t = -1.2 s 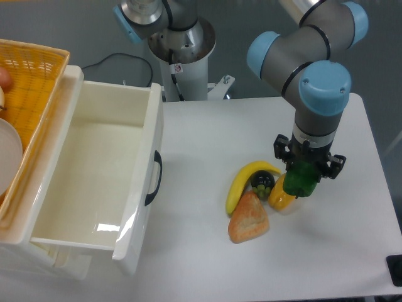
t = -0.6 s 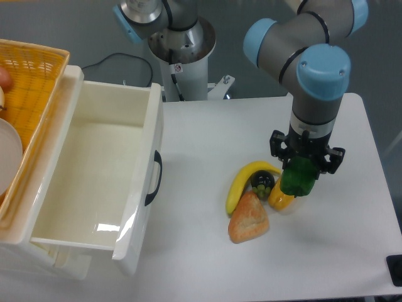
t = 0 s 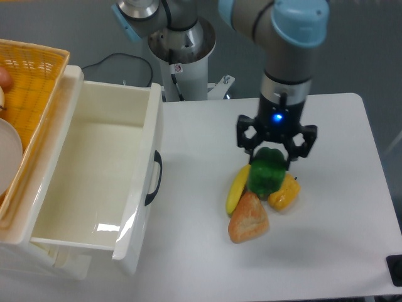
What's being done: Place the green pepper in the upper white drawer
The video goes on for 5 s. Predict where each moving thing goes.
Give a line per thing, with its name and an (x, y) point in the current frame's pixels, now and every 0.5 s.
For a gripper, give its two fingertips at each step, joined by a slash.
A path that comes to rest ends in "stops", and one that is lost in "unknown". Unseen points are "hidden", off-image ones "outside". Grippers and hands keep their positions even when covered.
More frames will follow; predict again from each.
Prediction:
green bell pepper: (266, 172) (207, 152) (152, 147) (110, 145) (101, 153) (99, 163) (99, 168) (91, 180) (78, 180) (74, 175) (78, 176)
gripper: (278, 167)/(265, 165) (219, 147)/(205, 145) (153, 138)/(138, 134) (116, 143)/(102, 138) (111, 154)/(98, 148) (110, 166)/(97, 160) (109, 173)/(94, 167) (118, 177)/(88, 164) (121, 177)/(85, 161) (124, 175)/(86, 159) (163, 176)/(118, 160)

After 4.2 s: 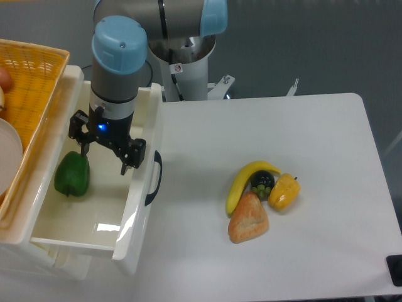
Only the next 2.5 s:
green bell pepper: (72, 174) (76, 175) (80, 176) stops
gripper: (121, 175)/(84, 159) (138, 176)/(97, 160) (182, 175)/(136, 161) (235, 177)/(189, 168) (275, 185)/(235, 179) (299, 190)/(261, 184)

